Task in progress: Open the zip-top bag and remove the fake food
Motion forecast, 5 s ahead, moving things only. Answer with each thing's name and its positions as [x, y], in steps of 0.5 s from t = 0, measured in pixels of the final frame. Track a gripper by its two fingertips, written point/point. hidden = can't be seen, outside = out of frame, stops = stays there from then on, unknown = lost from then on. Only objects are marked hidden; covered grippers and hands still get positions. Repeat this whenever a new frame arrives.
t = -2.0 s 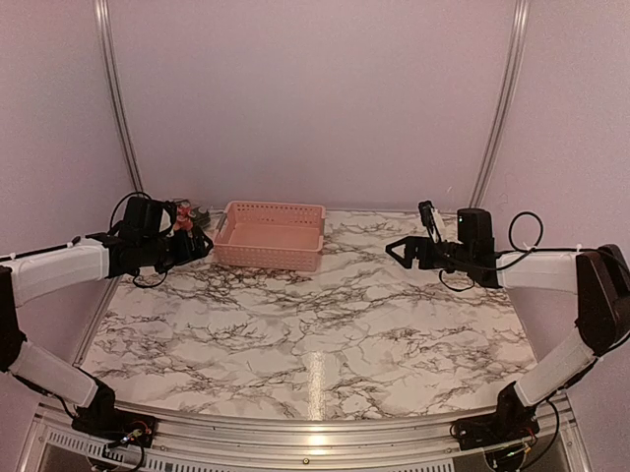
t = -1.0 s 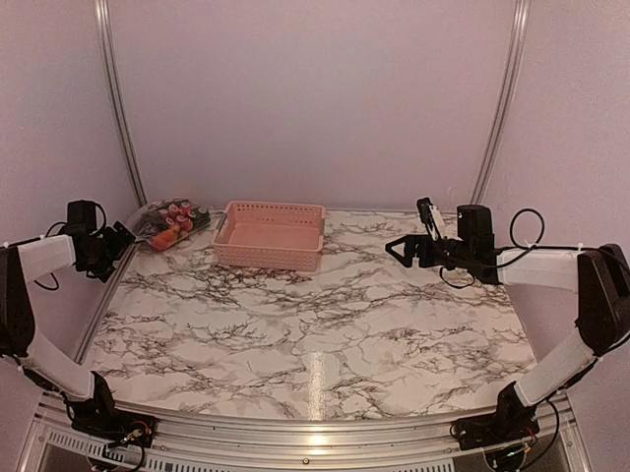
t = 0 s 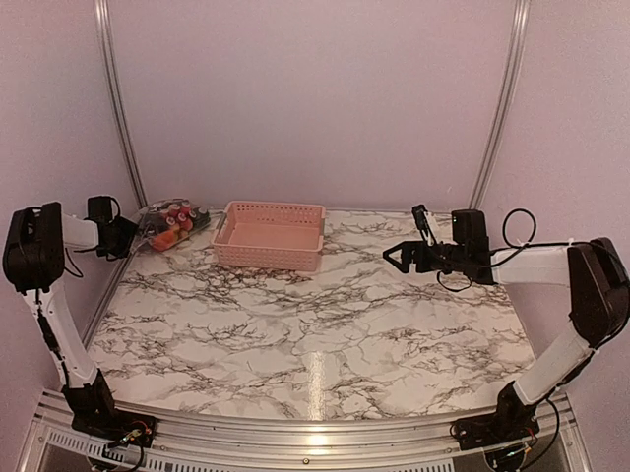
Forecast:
clear zip-top bag: [171, 223] [169, 220] [157, 209] [174, 178] [239, 216] [276, 255] [300, 290] [294, 288] [293, 288] [291, 287] [286, 287]
dark purple toy eggplant: [156, 217] [155, 215] [152, 200] [178, 170] [250, 205] [288, 245] [311, 282] [303, 284] stops
bunch of red toy fruit: [177, 215] [179, 216] [162, 227] [186, 207] [246, 256] [271, 291] [283, 317] [272, 317] stops
robot's left gripper: [129, 244]/[135, 229] [128, 218]/[129, 217] [123, 168]/[124, 167] [149, 123]/[149, 123] [242, 146]/[242, 146] [285, 226]/[285, 226] [292, 243]/[292, 244] [282, 235]/[283, 236] [282, 235]/[283, 236] [279, 229]/[281, 236] [305, 187]/[314, 213]
robot's right gripper: [384, 255]/[406, 253] [384, 253]/[406, 250] [386, 247]/[408, 244] [391, 237]/[412, 233] [394, 227]/[414, 222] [397, 226]/[409, 214] [377, 258]/[378, 234] [359, 257]/[359, 229] [349, 247]/[350, 232] [349, 238]/[349, 238] [336, 242]/[336, 242]

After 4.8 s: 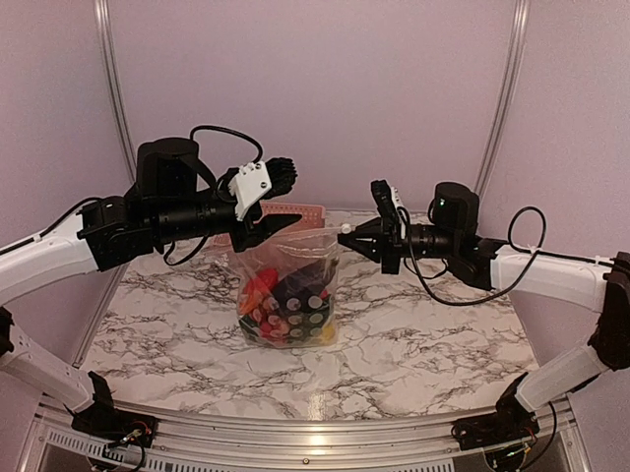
clear zip-top bag: [286, 287] [286, 288] [286, 288] [287, 288] [292, 285] [314, 276] [321, 268] [329, 266] [335, 276] stops
dark purple toy eggplant: [299, 284] [299, 284] [299, 284] [300, 284] [305, 285] [330, 280] [338, 278] [345, 286] [348, 295] stops
bunch of red toy fruit: [269, 318] [269, 318] [269, 318] [269, 318] [272, 317] [296, 313] [303, 306] stops
robot's left gripper: [290, 191]/[299, 218] [331, 213]/[337, 236] [345, 220]/[348, 234] [344, 226]/[345, 230] [319, 225]/[320, 228] [273, 211]/[275, 214] [268, 203]/[270, 206] [275, 215]/[277, 219] [278, 229]/[279, 233] stops
robot's right gripper: [339, 240]/[339, 240] [336, 242]/[336, 242] [336, 242]/[336, 241] [337, 240]/[337, 240] [347, 240]/[348, 240] [379, 231]/[379, 231] [400, 218]/[400, 218] [374, 251]/[377, 238] [385, 202]/[393, 177] [331, 237]/[341, 217] [334, 235]/[339, 228]

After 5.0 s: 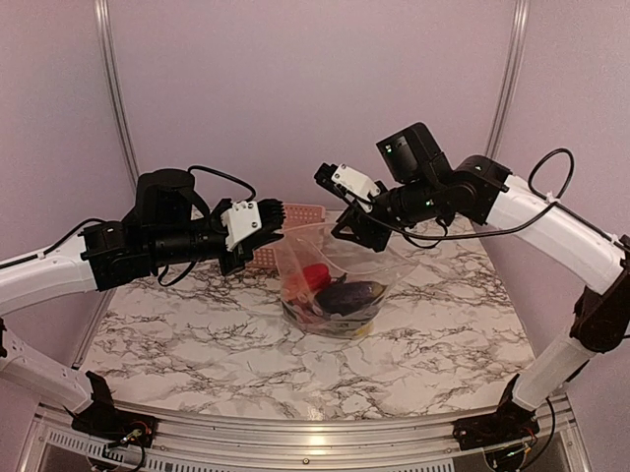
clear zip-top bag: [337, 276] [349, 268] [419, 243] [414, 266] [380, 284] [360, 291] [357, 294] [349, 301] [337, 306] [341, 300] [345, 300]
dark purple toy eggplant: [348, 296] [355, 292] [423, 267] [417, 282] [379, 292] [360, 297] [357, 299] [354, 306] [343, 312] [337, 310] [337, 310]
bunch of red toy fruit: [304, 306] [311, 302] [388, 263] [415, 261] [396, 269] [378, 276] [374, 276] [367, 277] [354, 280] stops
robot's left gripper: [280, 231]/[281, 235] [271, 208]/[288, 243] [249, 189]/[284, 221] [219, 220]/[257, 232] [229, 256]/[258, 256] [294, 296]/[309, 293] [319, 293]/[321, 292] [291, 314]/[291, 314] [277, 324]/[278, 324] [268, 306]/[274, 305] [292, 295]/[301, 296]
robot's right gripper: [334, 235]/[340, 226] [356, 219]/[357, 219] [426, 186]/[427, 186] [395, 229]/[396, 229] [332, 250]/[332, 250] [307, 262]/[307, 262] [306, 263]/[307, 263] [312, 276]/[313, 276] [295, 302]/[295, 302] [304, 280]/[304, 280] [303, 285]/[303, 284]

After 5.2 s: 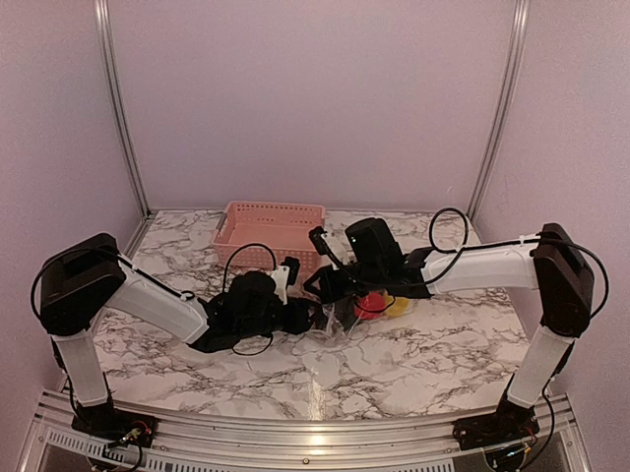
clear zip-top bag: [346, 300] [349, 303] [349, 303] [346, 305] [347, 304] [347, 299] [343, 298] [339, 298] [334, 297] stops
dark purple toy eggplant: [338, 311] [338, 314] [337, 314] [334, 315] [334, 313] [331, 306] [320, 300] [309, 298] [300, 299] [278, 280] [245, 217]
bunch of red toy fruit: [350, 279] [341, 281] [338, 282] [334, 281] [336, 281] [342, 278] [342, 275] [338, 275] [336, 275] stops
robot's left gripper: [309, 307]/[323, 309] [315, 315]/[331, 321] [313, 314]/[329, 318] [305, 315]/[326, 321] [304, 314]/[320, 320] [303, 312]/[320, 313] [298, 308]/[313, 301] [290, 305]/[304, 294] [286, 312]/[301, 304] [258, 307]/[272, 302] [226, 216]/[241, 209]
robot's right gripper: [305, 287]/[306, 287] [320, 284]/[320, 284] [325, 289]/[325, 289] [327, 292]/[327, 292] [327, 293]/[328, 293] [332, 290]/[332, 290] [326, 284]/[326, 284] [325, 278]/[325, 278] [321, 278]/[322, 278] [325, 278]/[325, 278] [333, 285]/[334, 284]

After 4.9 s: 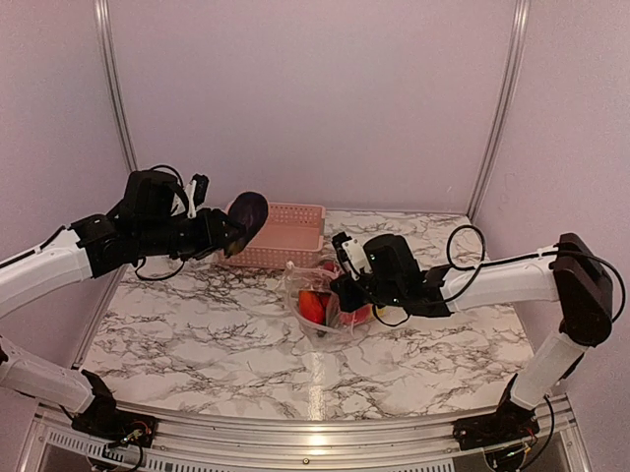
clear zip-top bag: [333, 300] [333, 300] [333, 300] [331, 301] [328, 302] [322, 306] [316, 309] stops
dark purple toy eggplant: [245, 221] [244, 197] [283, 210] [298, 220] [299, 229] [301, 234] stops
bunch of red toy fruit: [334, 277] [334, 277] [334, 277] [333, 278] [333, 280] [329, 284] [324, 289] stops
robot's left gripper: [230, 238]/[244, 231] [232, 210]/[246, 205] [275, 225]/[288, 221] [287, 234]/[299, 229] [280, 230]/[303, 223] [245, 217]/[267, 212] [254, 291]/[269, 294] [271, 319]/[281, 320] [272, 317]/[283, 314] [275, 322]/[287, 317] [289, 322]/[302, 317]
robot's right gripper: [332, 285]/[333, 285] [332, 283]/[332, 282] [332, 286]/[332, 286] [331, 285]/[332, 285] [329, 287]/[330, 287] [306, 289]/[307, 289] [289, 292]/[289, 292] [280, 290]/[280, 290] [304, 262]/[324, 257] [351, 263]/[368, 261] [349, 281]/[357, 280]

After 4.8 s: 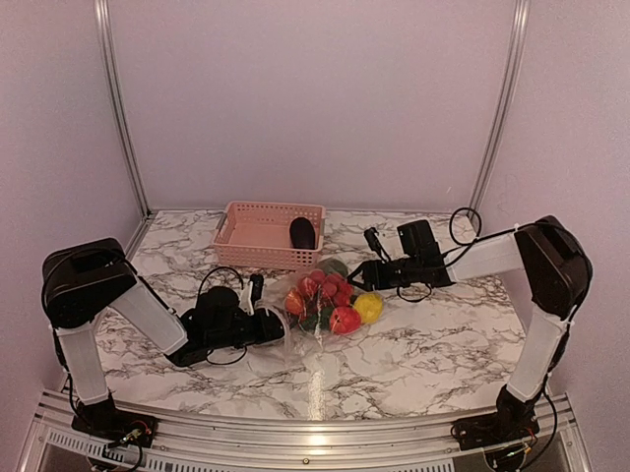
clear zip-top bag: [316, 309] [316, 311] [317, 312] [323, 306] [330, 300] [335, 305] [340, 309] [342, 307] stops
bunch of red toy fruit: [323, 289] [322, 293] [319, 297] [311, 296] [302, 294] [305, 305] [312, 316] [295, 295] [265, 242] [261, 207] [279, 207]
robot's left gripper: [286, 324]/[299, 319] [292, 319]/[303, 314] [295, 312]/[295, 312] [276, 310]/[276, 310] [263, 297]/[263, 297] [301, 327]/[301, 327] [272, 316]/[272, 317] [254, 297]/[255, 297] [221, 245]/[222, 245] [231, 196]/[232, 196] [256, 206]/[257, 205]
robot's right gripper: [349, 280]/[363, 279] [352, 286]/[352, 286] [359, 291]/[359, 291] [376, 287]/[377, 287] [385, 288]/[386, 288] [384, 288]/[384, 288] [391, 290]/[391, 290] stops

